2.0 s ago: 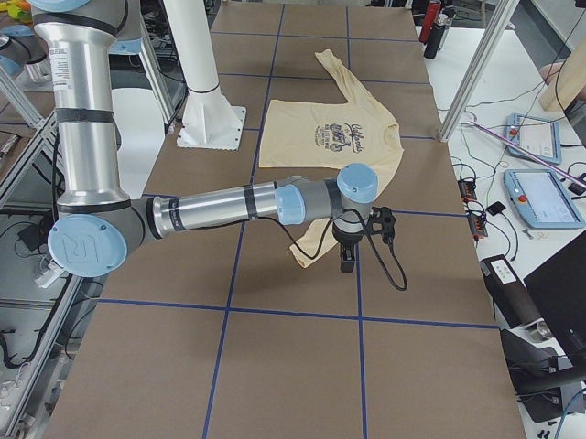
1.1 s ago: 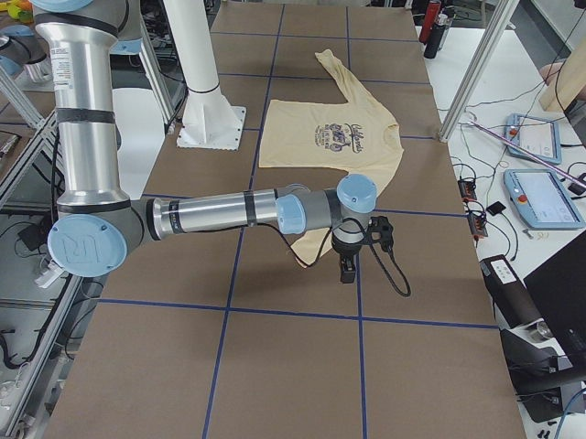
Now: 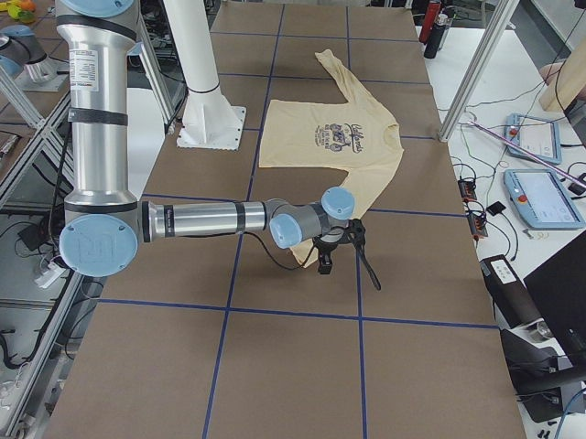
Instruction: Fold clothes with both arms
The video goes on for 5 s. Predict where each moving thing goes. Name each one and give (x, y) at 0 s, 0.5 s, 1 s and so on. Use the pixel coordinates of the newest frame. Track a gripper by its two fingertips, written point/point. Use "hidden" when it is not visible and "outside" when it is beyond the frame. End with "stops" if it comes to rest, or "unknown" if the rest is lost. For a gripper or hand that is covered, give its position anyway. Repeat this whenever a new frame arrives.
pale yellow long-sleeve shirt: (335, 143) (335, 143) (335, 143) (335, 143) (336, 141) (336, 140) (336, 138) (335, 134) stops
robot's right gripper: (318, 244)/(322, 269) (312, 248)/(314, 272) (310, 249)/(310, 273) (309, 258)/(309, 265) (314, 231)/(314, 231) (348, 163)/(348, 163) (367, 116)/(367, 116) (368, 87)/(368, 87) (354, 71)/(354, 72) (349, 70)/(349, 76) (353, 65)/(353, 82)

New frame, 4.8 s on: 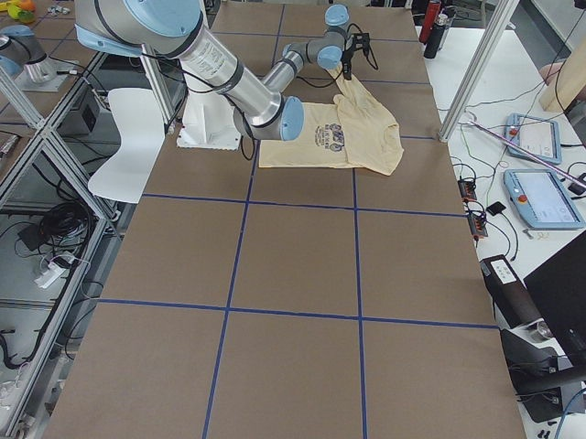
robot's left gripper: outside/(331, 4) (336, 14)/(330, 20) (333, 35)/(328, 42) (334, 45)/(330, 50) (333, 48)/(330, 51) (330, 49)/(327, 52) (328, 51)/(327, 53) (327, 48)/(327, 48) (348, 30)/(348, 30) (352, 42)/(352, 42) (350, 57)/(350, 57)
robot's right gripper: (350, 65)/(350, 80) (359, 85)/(357, 105) (361, 130)/(357, 151) (359, 151)/(355, 174) (356, 158)/(351, 181) (356, 158)/(351, 182) (355, 159)/(350, 182) (358, 162)/(353, 185) (358, 180)/(354, 204) (359, 187)/(355, 213) (363, 192)/(358, 218)

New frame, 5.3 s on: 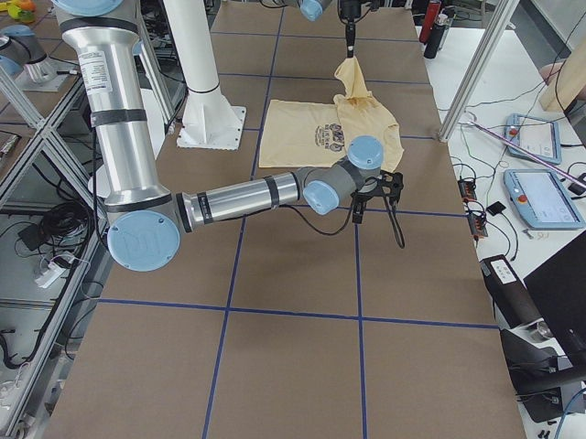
robot's left gripper: (350, 67)/(350, 67) (356, 90)/(356, 90) (360, 96)/(361, 97) (349, 81)/(350, 82) (342, 68)/(342, 69) stops
robot's right gripper: (363, 193)/(358, 219) (364, 194)/(359, 219) (364, 193)/(359, 219) (357, 180)/(350, 204) (327, 154)/(316, 173) (295, 148)/(282, 164) (278, 154)/(265, 169) (272, 156)/(260, 169) (269, 158)/(259, 169) (263, 164)/(262, 165) (261, 164)/(261, 164)

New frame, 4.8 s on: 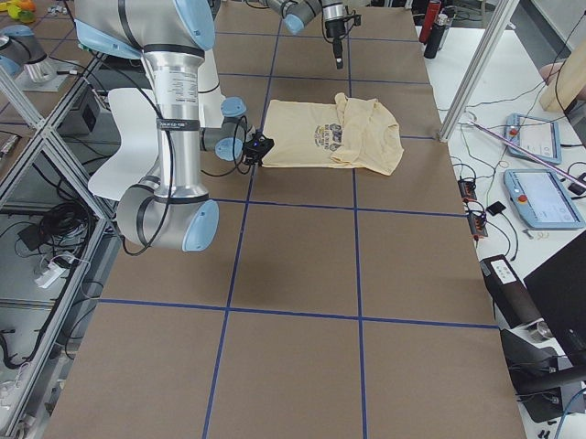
robot's left gripper: (340, 68)/(340, 70) (332, 70)/(335, 73) (297, 84)/(302, 89) (271, 98)/(275, 103) (265, 102)/(269, 107) (268, 102)/(272, 106) (269, 103)/(272, 107) (273, 102)/(273, 102) (267, 92)/(267, 92) (258, 82)/(259, 82) (282, 73)/(282, 73)
robot's right gripper: (261, 164)/(261, 165) (259, 163)/(259, 163) (258, 162)/(258, 162) (259, 160)/(259, 160) (259, 160)/(259, 161) (259, 161)/(259, 161) (259, 161)/(259, 161) (259, 161)/(259, 161) (257, 158)/(256, 159) (251, 149)/(251, 150) (277, 145)/(277, 146)

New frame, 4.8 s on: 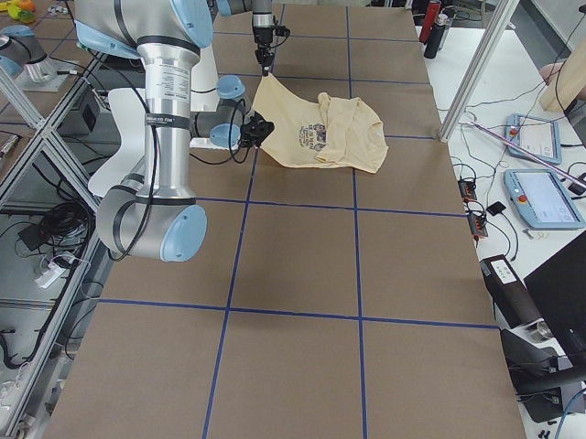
pale yellow long-sleeve shirt: (319, 129) (330, 130) (342, 132) (347, 131) (352, 131) stops
robot's left gripper: (269, 76)/(269, 76) (308, 73)/(309, 73) (338, 71)/(338, 71) (356, 79)/(356, 79) (364, 87)/(365, 87) (367, 92)/(367, 92) (367, 93)/(367, 94) (367, 93)/(370, 94) (374, 83)/(379, 84) (375, 78)/(380, 78) (375, 78)/(379, 78)
robot's right gripper: (262, 146)/(262, 146) (311, 142)/(311, 142) (342, 143)/(342, 143) (363, 150)/(362, 150) (376, 156)/(376, 157) (381, 156)/(379, 157) (382, 157)/(379, 159) (386, 153)/(377, 162) (386, 150)/(376, 160) (380, 142)/(370, 153) (380, 138)/(371, 149)

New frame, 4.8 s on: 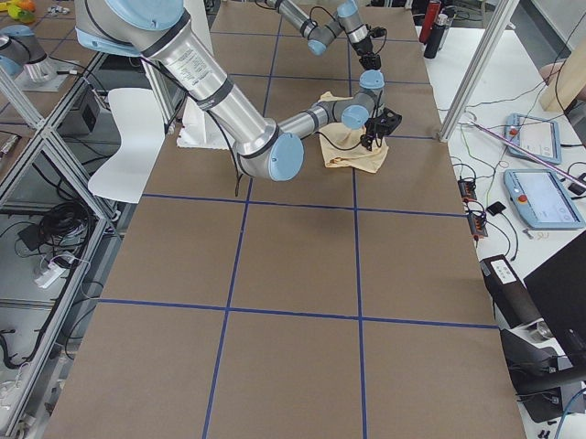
robot's right gripper: (379, 139)/(369, 150) (379, 140)/(370, 150) (378, 143)/(371, 151) (375, 147)/(375, 147) (379, 140)/(379, 140) (383, 149)/(383, 149) (385, 154)/(385, 154) (387, 157)/(384, 160) (380, 148)/(373, 156) (349, 148)/(341, 158) (336, 152)/(328, 162)

